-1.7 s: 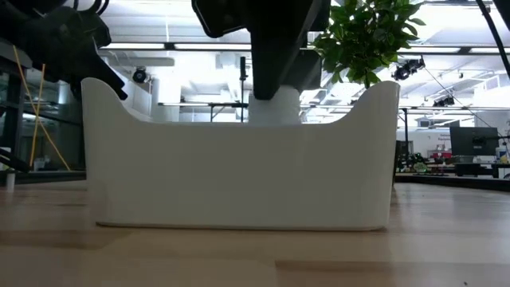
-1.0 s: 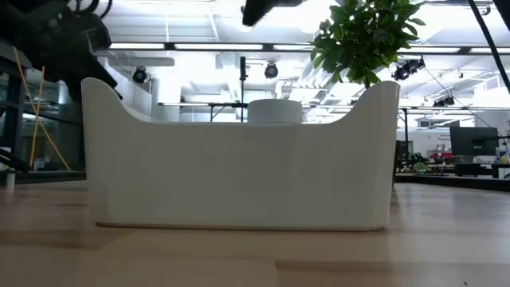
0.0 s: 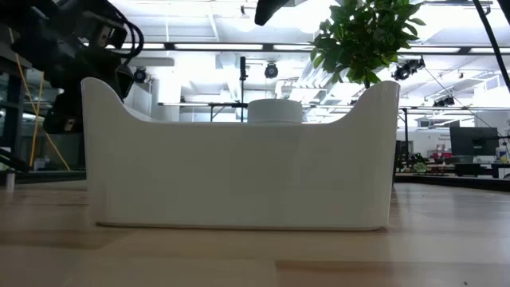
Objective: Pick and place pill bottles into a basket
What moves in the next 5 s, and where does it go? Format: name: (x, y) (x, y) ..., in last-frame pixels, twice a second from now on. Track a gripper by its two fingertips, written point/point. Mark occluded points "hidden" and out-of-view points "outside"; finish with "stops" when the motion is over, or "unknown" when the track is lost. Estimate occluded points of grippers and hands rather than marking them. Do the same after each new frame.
robot's left gripper: (111, 129)/(123, 102) (114, 131)/(124, 97) (120, 157)/(140, 108) (131, 168)/(153, 128) (138, 173)/(162, 134) (143, 182)/(167, 142) (141, 183)/(166, 143) (153, 189)/(178, 149) (155, 200)/(179, 163) (171, 189)/(181, 173) (202, 152)/(205, 135)
robot's right gripper: outside/(259, 24) outside/(259, 23) outside/(259, 23) outside/(259, 23) outside/(258, 23) outside outside outside outside outside outside

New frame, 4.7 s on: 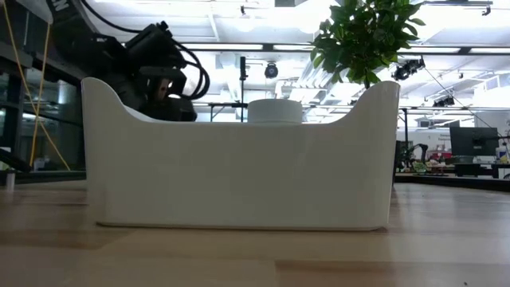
white plastic basket: (241, 163) (241, 163) (241, 163) (241, 163) (241, 163) (241, 163) (239, 164) (240, 164) (246, 146) (254, 164) (254, 164)
white-capped pill bottle: (275, 156) (275, 156) (275, 156) (275, 156) (275, 156) (275, 156) (274, 156) (274, 156) (281, 141) (292, 158) (292, 158)
orange pill bottle: hidden hidden hidden (218, 17) (226, 40) (230, 66) (231, 86) (229, 87) hidden hidden hidden
robot's left gripper: (180, 183)/(188, 166) (213, 112)/(213, 91) (221, 10)/outside (219, 40)/(208, 13) (235, 63)/(226, 35) (237, 77)/(229, 51) (240, 112)/(233, 90) (239, 116)/(229, 84) (242, 121)/(231, 79) (254, 75)/(239, 23) (237, 26)/outside

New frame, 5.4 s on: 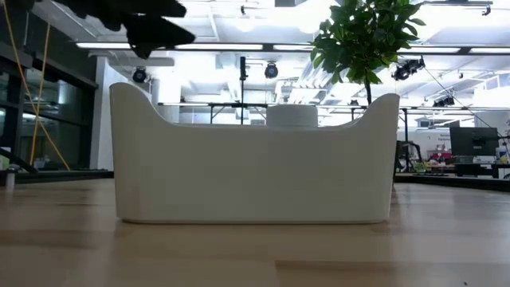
robot's left gripper: (195, 40)/(186, 10) (187, 94)/(185, 78) (205, 98)/(206, 74) (227, 117)/(227, 104) (239, 128)/(234, 126) (243, 136)/(239, 138) (247, 147)/(243, 149) (254, 147)/(251, 149) (254, 162)/(251, 165) (257, 160)/(256, 163) (255, 161)/(254, 161)

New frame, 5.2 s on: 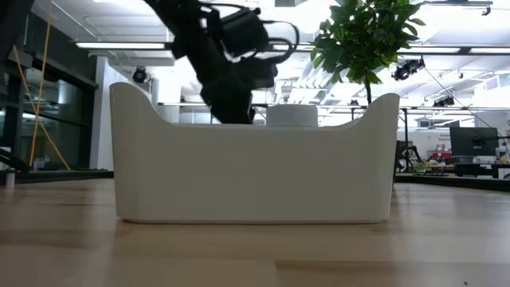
orange pill bottle: hidden (262, 88) (259, 60) (266, 78) (286, 144) (290, 158) stops
robot's left gripper: (259, 149)/(258, 147) (270, 93)/(267, 77) (267, 65)/(256, 31) (277, 93)/(271, 62) (265, 126)/(262, 96) (308, 77)/(313, 35) outside outside outside outside outside
robot's right gripper: outside outside outside outside outside outside outside outside outside outside outside/(397, 7)

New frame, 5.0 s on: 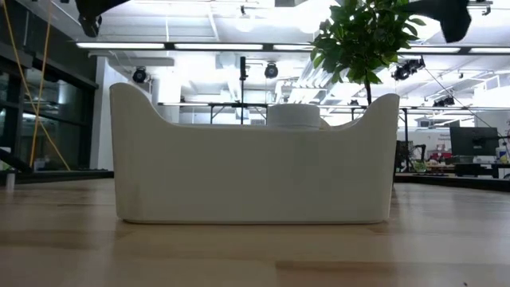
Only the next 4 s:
robot's left gripper: outside (135, 6)/outside (133, 22)/outside (136, 28)/(131, 3) (133, 30)/(125, 3) (139, 50)/(132, 25) (141, 61)/(135, 36) (140, 80)/(133, 60) (135, 85)/(123, 67)
robot's right gripper: outside/(397, 7) (381, 4)/(376, 30) (388, 43)/(383, 52) (405, 43)/(405, 44) (416, 53)/(416, 53) (410, 76)/(410, 76) (413, 85)/(413, 85) (419, 91)/(419, 91) (417, 92)/(417, 92)

